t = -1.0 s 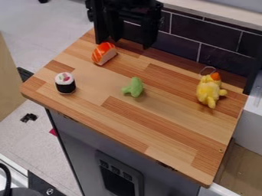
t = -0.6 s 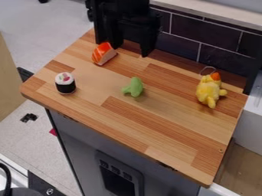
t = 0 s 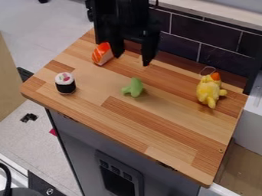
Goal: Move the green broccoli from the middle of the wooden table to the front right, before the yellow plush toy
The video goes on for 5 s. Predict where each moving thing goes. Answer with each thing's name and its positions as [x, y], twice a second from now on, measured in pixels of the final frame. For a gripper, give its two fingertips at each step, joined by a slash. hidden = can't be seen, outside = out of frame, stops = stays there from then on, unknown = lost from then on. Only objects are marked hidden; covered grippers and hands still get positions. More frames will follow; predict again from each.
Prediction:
green toy broccoli: [134, 87] [134, 87] [131, 86] [125, 85] [121, 84] [119, 84] [118, 72] [132, 67] [150, 81] [167, 107] [173, 121]
black robot gripper: [117, 57]/[146, 65] [116, 76]/[143, 85] [113, 86]/[139, 95] [114, 87]/[134, 94] [114, 86]/[132, 92] [113, 86]/[130, 92] [113, 75]/[131, 80] [125, 71]/[146, 77] [142, 85]/[165, 92] [160, 110]/[181, 118] [165, 123]/[187, 132]

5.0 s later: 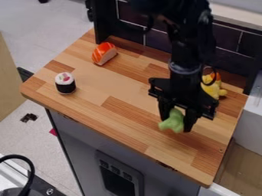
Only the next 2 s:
green toy broccoli: [173, 121] [172, 126] [171, 130] [172, 130] [174, 131]
black robot gripper: [165, 123]/[187, 132] [161, 126]/[184, 136] [155, 119]/[181, 130] [147, 99]/[177, 108] [138, 78]/[172, 85]

